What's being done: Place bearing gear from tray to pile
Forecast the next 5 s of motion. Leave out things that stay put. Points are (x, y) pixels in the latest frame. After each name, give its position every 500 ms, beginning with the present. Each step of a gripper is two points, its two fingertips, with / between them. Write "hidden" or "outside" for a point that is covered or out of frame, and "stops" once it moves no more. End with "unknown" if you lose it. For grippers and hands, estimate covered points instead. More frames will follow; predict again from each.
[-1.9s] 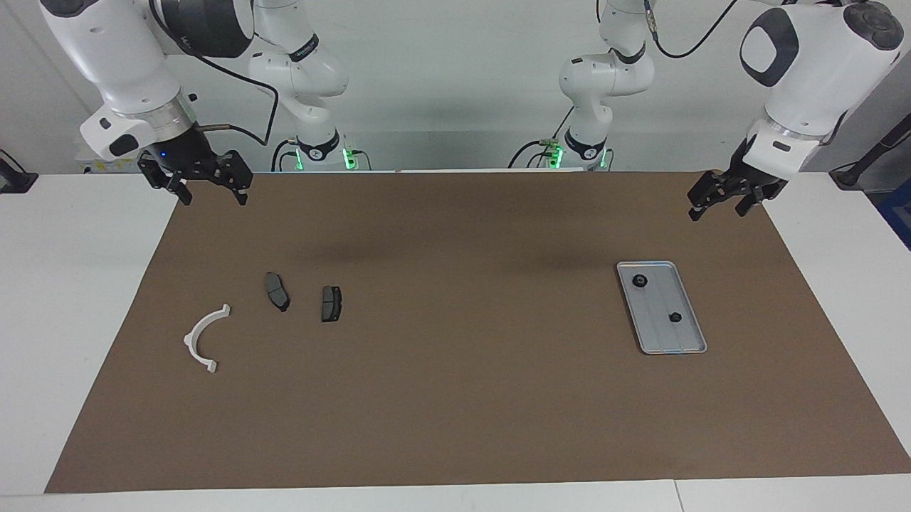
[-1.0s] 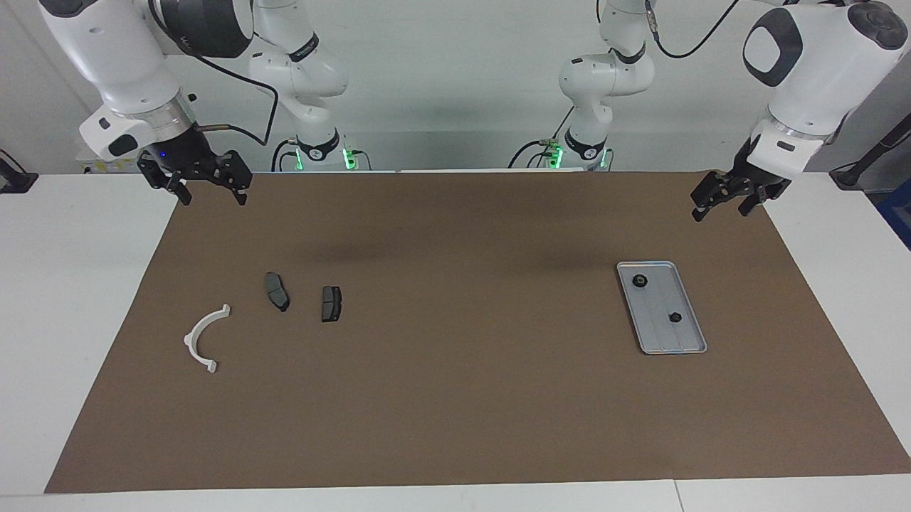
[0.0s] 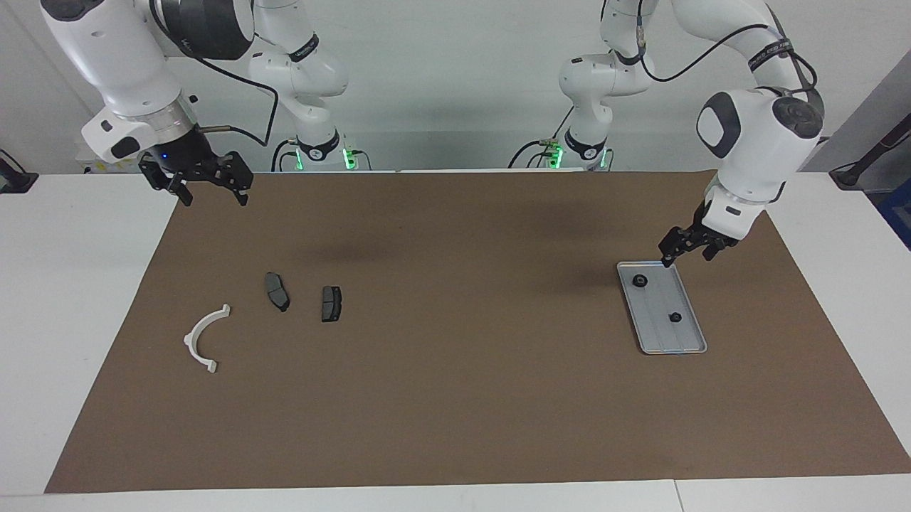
larger black bearing gear: (639, 280) (639, 280) (639, 280) (639, 280) (639, 280) (639, 280) (639, 280) (639, 280) (639, 281) (629, 285) (588, 289)
robot's left gripper: (668, 265)/(706, 259) (649, 277)/(685, 270) (641, 283)/(671, 277) (635, 285)/(662, 280) (633, 285)/(657, 280) (631, 285)/(655, 280) (631, 285)/(652, 281) (631, 284)/(651, 281) (634, 284)/(646, 282) (641, 290)/(654, 287) (589, 294)/(602, 289)

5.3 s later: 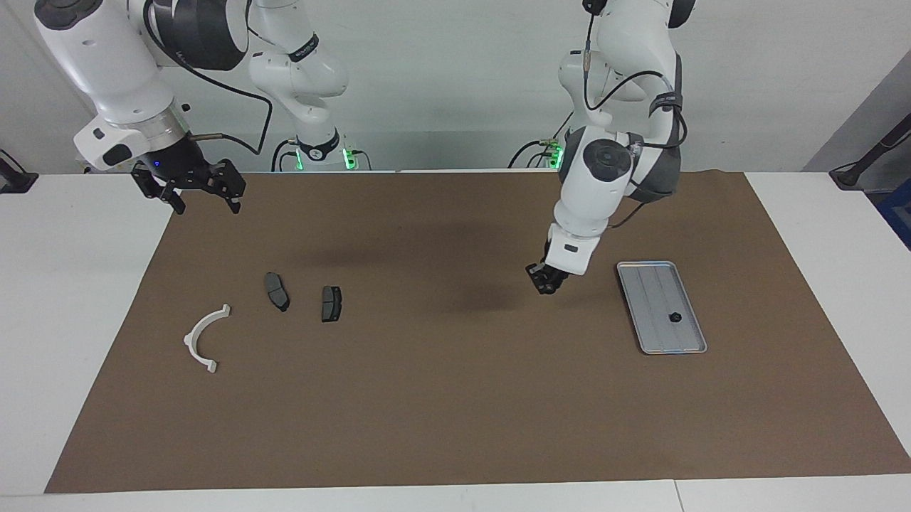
larger black bearing gear: (544, 289) (461, 284) (440, 284) (446, 296) stops
robot's left gripper: (540, 292)/(553, 286) (455, 287)/(467, 281) (439, 293)/(450, 286) (443, 299)/(454, 292) (442, 303)/(453, 296) (443, 306)/(454, 299) (442, 308)/(459, 297) (466, 312)/(495, 289) (532, 323)/(566, 306) (603, 325)/(635, 319) (655, 317)/(683, 316)
robot's right gripper: (183, 210)/(235, 210) (180, 212)/(231, 212) (181, 221)/(232, 221) (187, 226)/(237, 226) (188, 226)/(237, 226) (189, 229)/(239, 228) (190, 229)/(239, 228) (189, 230)/(239, 229) (234, 256)/(283, 254) (295, 313)/(343, 315) (376, 321)/(419, 326)

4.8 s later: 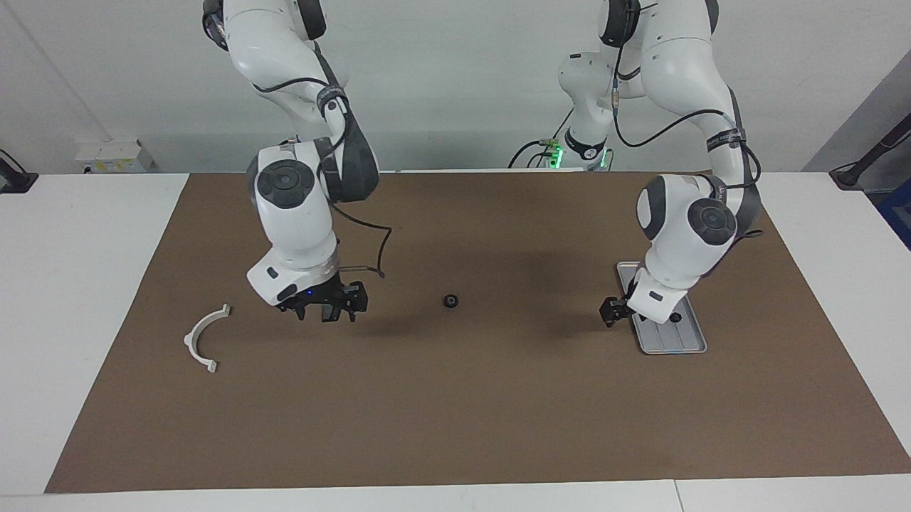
larger black bearing gear: (451, 300) hidden (451, 300) (451, 300) (451, 300) (451, 300) (450, 301) (447, 302) (443, 304) (369, 304) (268, 304)
smaller black bearing gear: (675, 317) (675, 317) (675, 317) (675, 317) (675, 317) (675, 317) (662, 317) (607, 315) (553, 313) (496, 300) (464, 299)
robot's left gripper: (633, 323)/(661, 320) (672, 315)/(696, 314) (672, 316)/(695, 314) (670, 318)/(694, 317) (668, 318)/(689, 317) (669, 319)/(685, 318) (672, 319)/(681, 318) (643, 328)/(653, 327) (550, 317)/(559, 315) (495, 301)/(503, 298) (457, 297)/(465, 294)
robot's right gripper: (334, 320)/(378, 324) (412, 319)/(453, 323) (438, 307)/(478, 308) (435, 303)/(474, 304) (430, 295)/(467, 297) (436, 297)/(473, 297) (437, 298)/(470, 299) (440, 303)/(462, 303) (440, 306)/(454, 306) (368, 308)/(384, 308) (253, 308)/(272, 306)

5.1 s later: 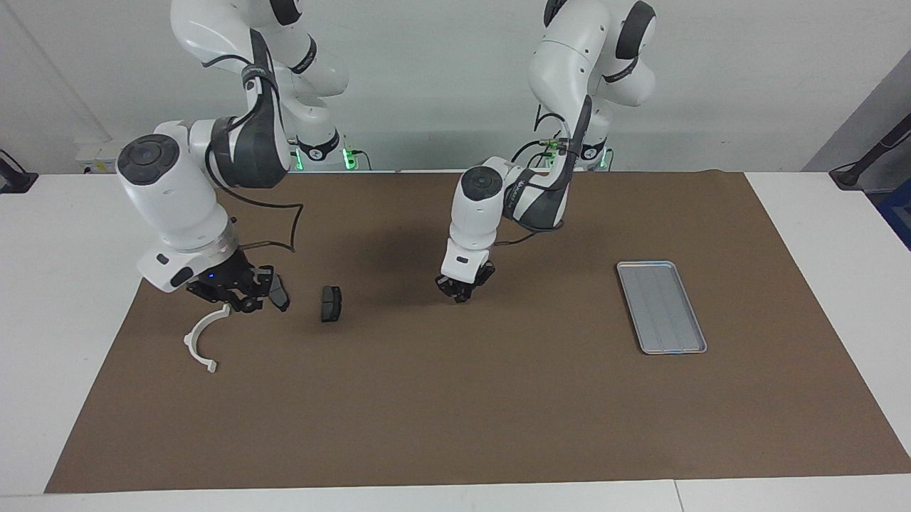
larger black bearing gear: (249, 304) (220, 309) (225, 317) (237, 335) (242, 340) (246, 343) stops
robot's left gripper: (455, 301)/(464, 298) (448, 312)/(456, 309) (445, 313)/(475, 299) (504, 306)/(537, 285) (625, 260)/(661, 243) (680, 201)/(718, 188) (687, 186)/(724, 174) (690, 201)/(728, 191) stops
robot's right gripper: (240, 307)/(259, 305) (211, 316)/(229, 313) (217, 325)/(235, 322) (228, 339)/(244, 336) (237, 347)/(253, 344) (239, 348)/(255, 345) (239, 348)/(259, 345) (235, 348)/(279, 339) (317, 299)/(362, 297) (400, 265)/(443, 264) (418, 282)/(460, 281)

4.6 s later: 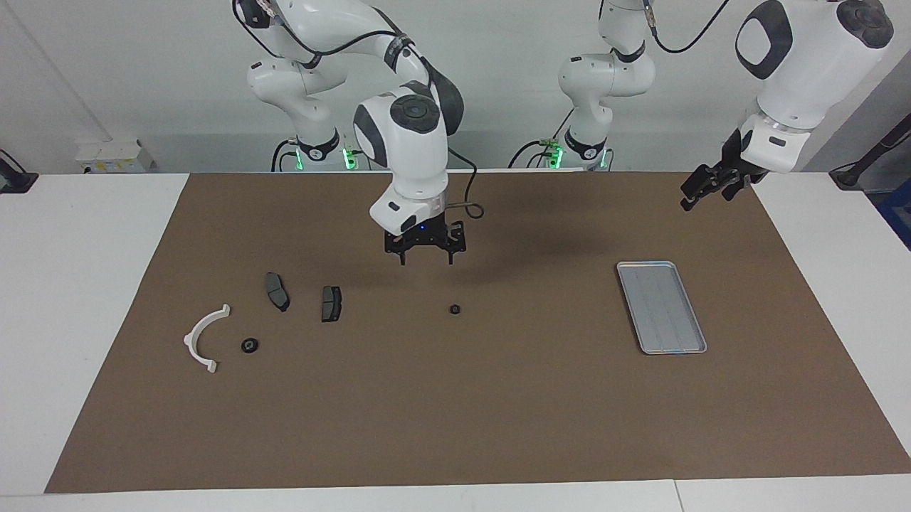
smaller black bearing gear: (454, 309) (454, 309) (454, 309) (454, 309) (454, 309) (454, 309) (454, 310) (382, 328) (292, 344) (269, 346) (280, 341)
robot's right gripper: (406, 263)/(449, 262) (419, 285)/(461, 284) (423, 306)/(463, 305) (438, 308)/(476, 305) (438, 311)/(473, 308) (441, 313)/(472, 310) (450, 314)/(460, 313) (392, 329)/(403, 328) (270, 350)/(282, 347) (266, 353)/(278, 349) (276, 345)/(287, 342)

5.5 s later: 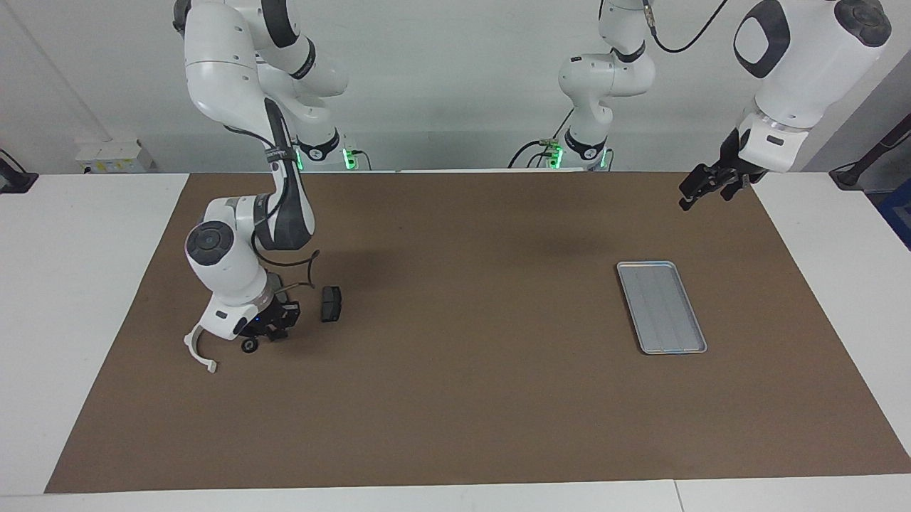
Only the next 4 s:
robot's right gripper: (273, 338)/(284, 335) (279, 340)/(290, 337) (280, 342)/(306, 334) (263, 332)/(308, 323) (215, 268)/(268, 263) (184, 221)/(242, 217) (192, 200)/(245, 198) stops

